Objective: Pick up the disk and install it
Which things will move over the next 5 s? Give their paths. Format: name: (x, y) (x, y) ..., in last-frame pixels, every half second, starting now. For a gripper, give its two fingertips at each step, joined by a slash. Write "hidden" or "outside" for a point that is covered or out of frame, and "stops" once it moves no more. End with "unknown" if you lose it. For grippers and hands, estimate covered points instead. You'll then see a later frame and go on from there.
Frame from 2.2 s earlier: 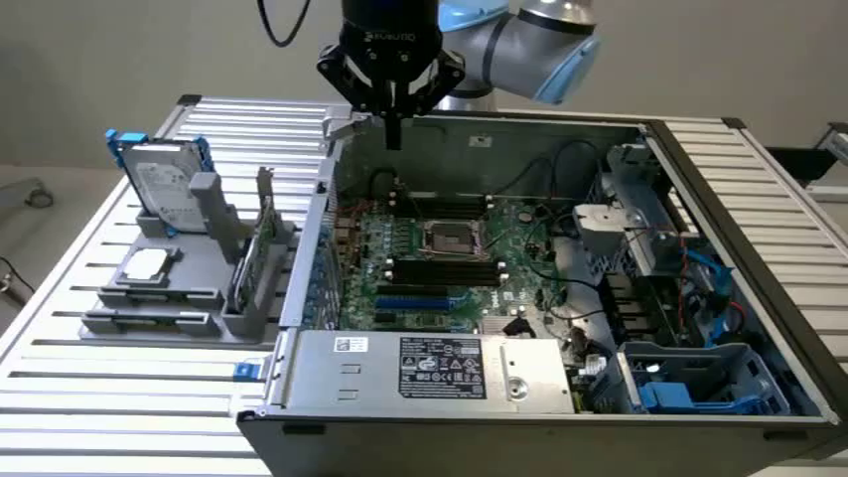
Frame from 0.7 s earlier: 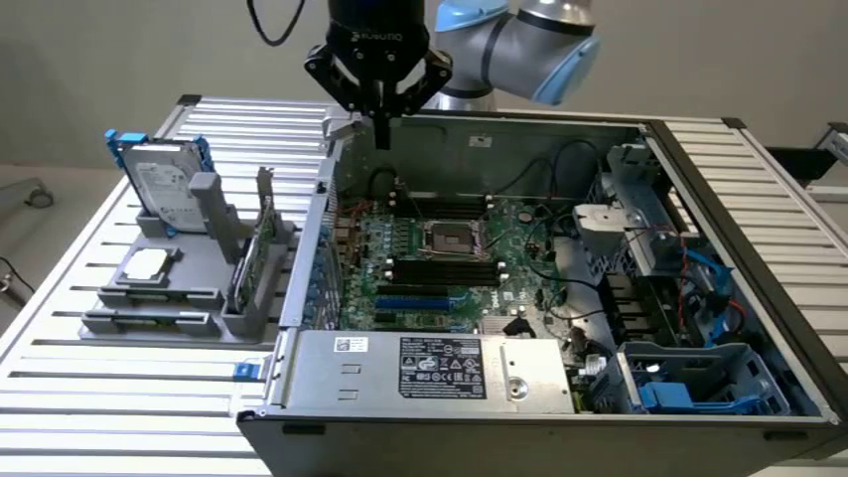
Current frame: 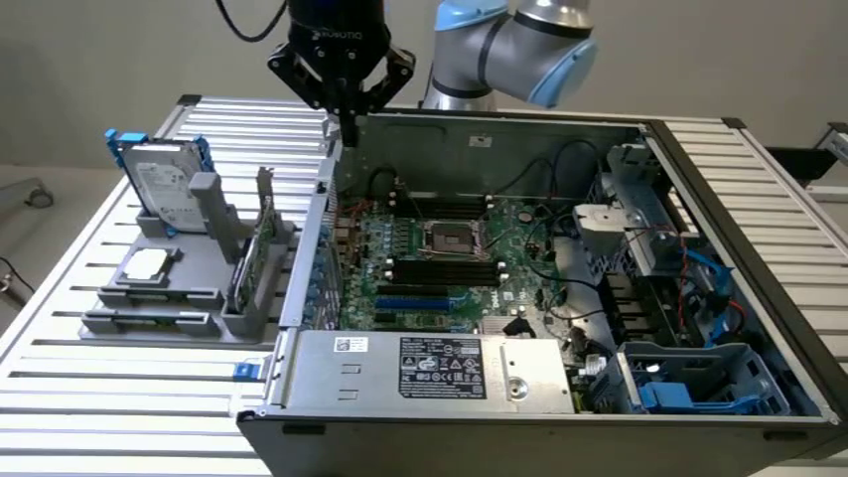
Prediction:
gripper: (358, 147)/(357, 147) (335, 144)/(334, 144) (312, 142)/(311, 142) (289, 139)/(289, 139) (268, 137)/(267, 137) (246, 134)/(245, 134) (225, 132)/(225, 132) (205, 130)/(205, 130) (187, 126)/(187, 126) (171, 120)/(170, 120) (155, 115)/(154, 115)

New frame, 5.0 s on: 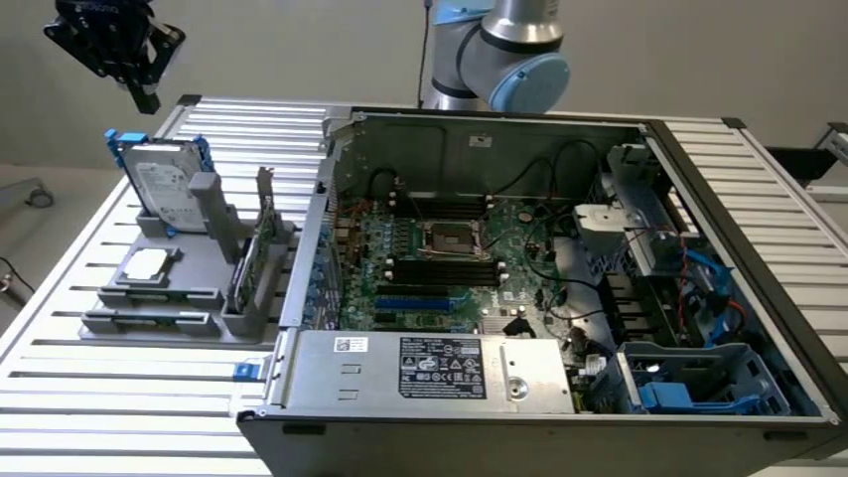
gripper: (155, 115)/(154, 115) (144, 113)/(144, 113) (138, 113)/(137, 113) (133, 114)/(133, 114) stops

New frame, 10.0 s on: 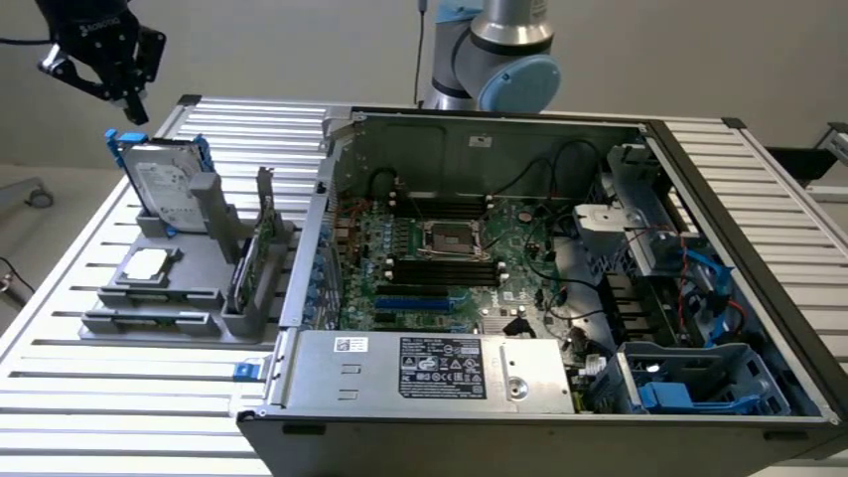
gripper: (142, 125)/(141, 126) (139, 125)/(138, 126) (124, 126)/(123, 126) (123, 126)/(123, 126) (123, 126)/(123, 126) (124, 126)/(124, 126) stops

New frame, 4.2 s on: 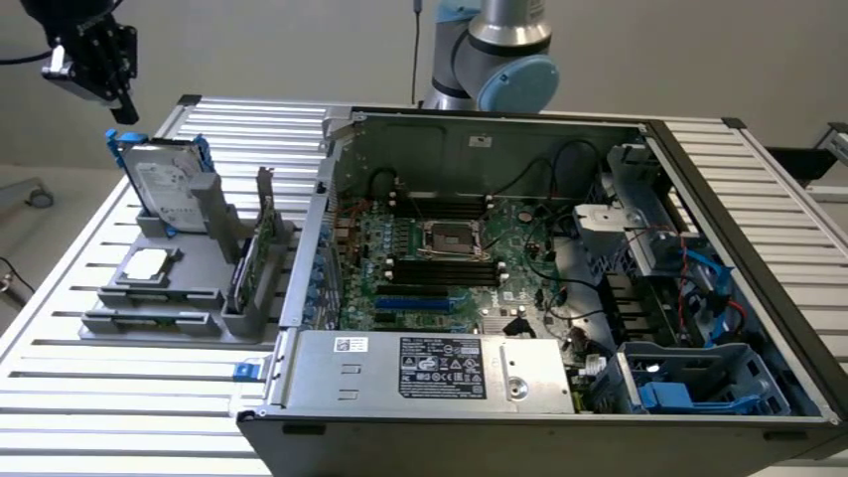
gripper: (131, 126)/(131, 126) (131, 126)/(131, 126) (131, 125)/(129, 128) (135, 120)/(125, 133) (137, 116)/(122, 137) (138, 122)/(124, 143) (141, 129)/(127, 150) (143, 136)/(130, 157) (146, 142)/(133, 163) (149, 148)/(137, 169) (152, 154)/(140, 175)

